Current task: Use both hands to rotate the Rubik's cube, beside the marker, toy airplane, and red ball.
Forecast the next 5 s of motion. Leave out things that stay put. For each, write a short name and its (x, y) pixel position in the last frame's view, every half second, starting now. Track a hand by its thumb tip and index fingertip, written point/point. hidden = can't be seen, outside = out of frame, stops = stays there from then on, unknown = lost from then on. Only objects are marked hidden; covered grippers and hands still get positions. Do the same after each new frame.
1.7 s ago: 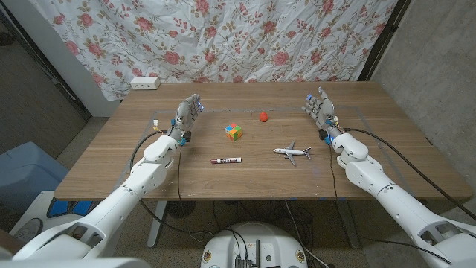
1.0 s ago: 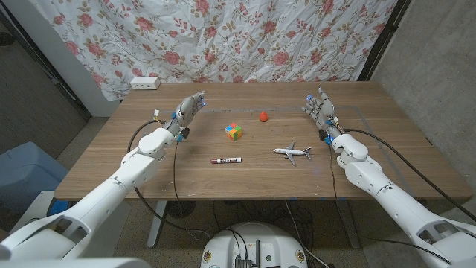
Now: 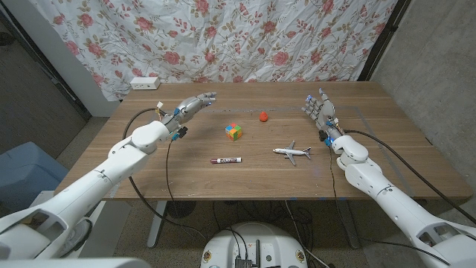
left robot hand: (216, 99)/(216, 93) (219, 104)/(220, 95) (223, 108)/(224, 97) (225, 114)/(229, 100) (226, 120)/(233, 104) (227, 125)/(237, 109) (227, 128)/(239, 112) (227, 131)/(241, 115) (228, 133)/(242, 118) (229, 135)/(242, 121) (229, 136)/(242, 123)

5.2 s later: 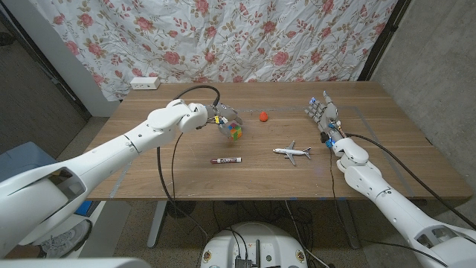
Rubik's cube: (234, 132) (234, 132) (234, 132) (234, 132) (233, 131) (232, 131) (231, 130) (230, 127) (229, 125) (227, 123) (225, 121)
left robot hand: (229, 136)/(242, 124) (229, 136)/(242, 125) (228, 136)/(242, 126) (228, 136)/(241, 126) (227, 135)/(240, 125) (226, 134)/(239, 125) (225, 132)/(237, 123) (224, 128)/(235, 120) (223, 127)/(233, 118) (221, 125)/(230, 116) (220, 124)/(227, 114)

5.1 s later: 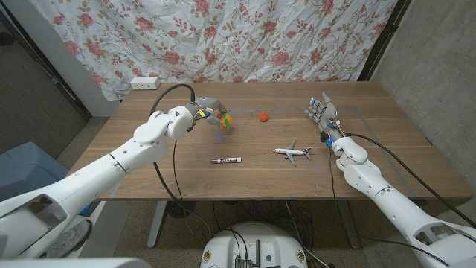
Rubik's cube: (225, 121) (227, 118) (229, 116) (232, 113) (235, 111) (238, 110) (242, 109) (245, 107) (250, 107) (255, 107) (258, 106)
left robot hand: (219, 124)/(227, 114) (222, 122)/(226, 111) (225, 120)/(226, 108) (228, 118)/(228, 106) (232, 116)/(230, 105) (236, 115)/(234, 104) (241, 114)/(237, 103) (245, 113)/(240, 103) (250, 112)/(245, 102) (255, 111)/(250, 102) (258, 110)/(252, 102)
right robot hand: (324, 92)/(312, 98) (321, 90)/(310, 97) (318, 88)/(309, 95) (313, 87)/(306, 92) (307, 86)/(303, 89) (299, 86)/(298, 85) (292, 86)/(294, 82) (286, 86)/(289, 80) (281, 88)/(284, 80) (277, 91)/(281, 81) (273, 94)/(278, 83)

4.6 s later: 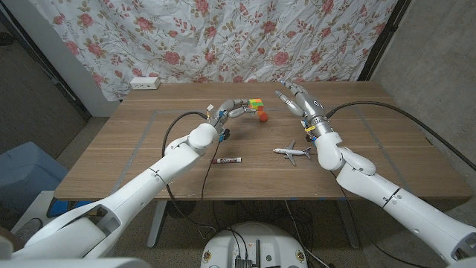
right robot hand: (276, 92)/(280, 81) (273, 94)/(278, 83) (270, 97)/(275, 85) (267, 99)/(272, 88) (265, 102)/(269, 90) (263, 105)/(267, 93) (261, 106)/(267, 96) (259, 107)/(266, 98) stops

